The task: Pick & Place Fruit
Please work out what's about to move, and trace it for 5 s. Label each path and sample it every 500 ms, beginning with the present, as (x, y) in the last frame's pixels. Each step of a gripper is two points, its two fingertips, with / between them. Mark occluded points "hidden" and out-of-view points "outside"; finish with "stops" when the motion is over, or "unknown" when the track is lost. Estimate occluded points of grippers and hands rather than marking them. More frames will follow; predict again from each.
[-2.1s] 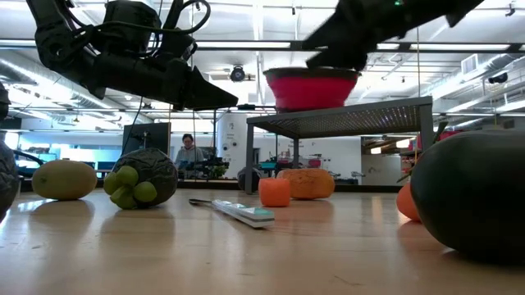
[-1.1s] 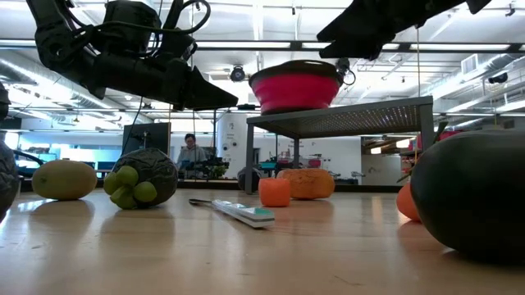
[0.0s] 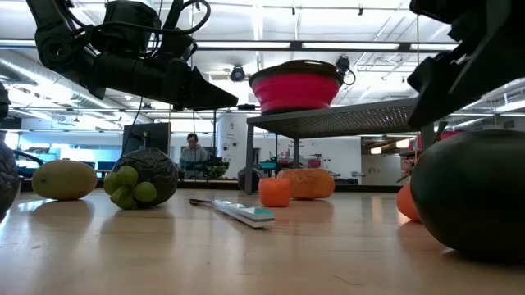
small orange fruit with leaves: (416, 201) (416, 201) (414, 194) (340, 73) (303, 41) (299, 59) hidden hidden hidden hidden hidden
robot's left gripper: (237, 103)/(238, 100) (237, 103)/(238, 100) (237, 103)/(238, 99) (237, 102)/(240, 94) (235, 102)/(241, 92) (236, 103)/(243, 92) (241, 70)/(244, 53) (236, 50)/(233, 30) (263, 100)/(254, 86) (282, 155)/(271, 143) (281, 194)/(279, 196)
robot's right gripper: (452, 97)/(410, 123) (438, 149)/(409, 157) (423, 161)/(418, 161) (343, 34)/(344, 34) (305, 20)/(306, 20) (302, 49)/(308, 50) (299, 17)/(305, 26) (340, 65)/(336, 76) outside/(509, 129) outside/(516, 135) outside/(506, 136)

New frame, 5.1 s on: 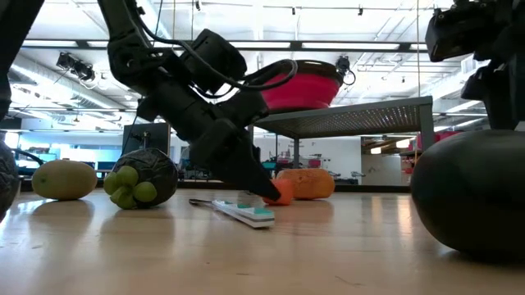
orange cylindrical fruit piece: (277, 192) (278, 192) (280, 110) (254, 7) (262, 41) hidden hidden hidden hidden hidden hidden
robot's left gripper: (280, 195)/(278, 198) (281, 194)/(280, 196) (283, 108)/(281, 103) (255, 12)/(260, 7) (269, 65)/(275, 58) (272, 62)/(280, 51) (241, 22)/(239, 7) (236, 24)/(237, 12) (233, 32)/(235, 23) stops
robot's right gripper: outside/(504, 136) (522, 118)/(500, 136) (522, 118)/(500, 136) (478, 112)/(463, 128) (453, 107)/(440, 122) (446, 107)/(435, 121) (485, 108)/(468, 127) outside outside outside outside

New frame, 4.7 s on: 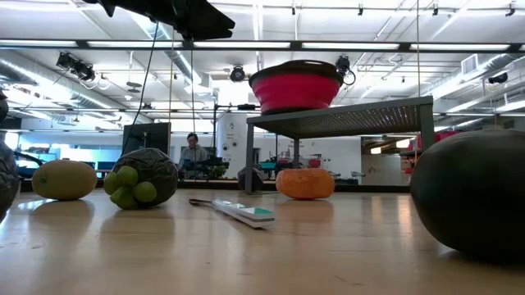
robot's left gripper: (232, 34)/(235, 25) (232, 34)/(235, 25) (232, 34)/(235, 26) (229, 39)/(232, 32) (220, 38)/(223, 30) (219, 38)/(222, 31) (219, 40)/(222, 33) (222, 38)/(224, 29) (226, 38)/(228, 28) (227, 34)/(229, 25) (231, 19)/(232, 12)
robot's right gripper: outside outside outside (485, 91)/(477, 96) (290, 28)/(298, 29) (279, 47)/(288, 48) (283, 40)/(298, 42) (386, 11)/(374, 49) outside outside outside

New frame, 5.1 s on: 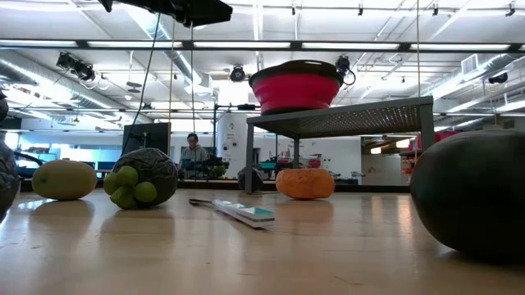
red-orange fruit: hidden hidden hidden hidden (335, 65) (304, 42) (294, 31) (291, 24) (283, 26) hidden hidden
robot's left gripper: (231, 17)/(233, 10) (232, 13)/(234, 7) (232, 14)/(234, 8) (232, 15)/(234, 8) (231, 22)/(233, 14) (228, 34)/(230, 27) (226, 39)/(229, 29) stops
robot's right gripper: outside outside outside outside (352, 73)/(358, 80) (286, 43)/(297, 42) (299, 61)/(308, 62) (288, 45)/(296, 49) (271, 40)/(282, 42) (274, 53)/(291, 57) (305, 25)/(305, 47)

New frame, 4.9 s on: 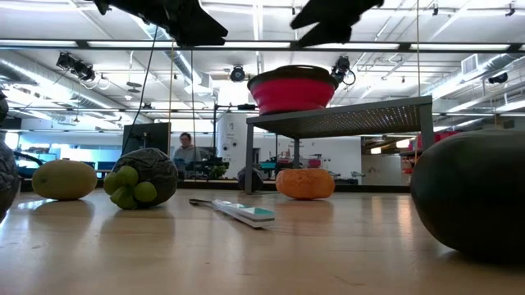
yellow-brown kiwi: (65, 179) (65, 179) (65, 179) (65, 179) (65, 179) (67, 179) (78, 177) (175, 90) (252, 43) hidden hidden
robot's left gripper: (225, 42)/(228, 33) (225, 45)/(226, 32) (174, 76)/(182, 61) (91, 123)/(110, 121) (61, 148)/(90, 153) (27, 178)/(77, 184) (53, 190)/(82, 190) (179, 114)/(196, 108) (253, 37)/(267, 28) (266, 65)/(281, 57) (237, 79)/(252, 74)
robot's right gripper: (293, 25)/(298, 44) (315, 23)/(318, 30) (297, 12)/(299, 16) (304, 11)/(298, 20) (344, 28)/(325, 37) (380, 29)/(347, 36) (396, 52)/(360, 58) (392, 39)/(358, 50) (384, 32)/(350, 41) (329, 11)/(312, 21) (305, 6)/(300, 20)

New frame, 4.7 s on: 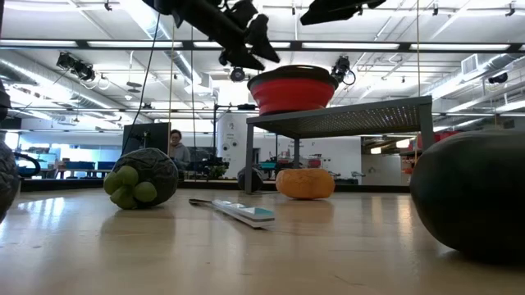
robot's left gripper: (263, 68)/(278, 61) (228, 97)/(240, 90) (219, 114)/(230, 113) (220, 121)/(226, 122) (233, 138)/(237, 137) (236, 141)/(239, 140) (240, 144)/(246, 141) (244, 153)/(249, 151) (245, 160)/(251, 161) (245, 159)/(253, 159) (240, 161)/(250, 163)

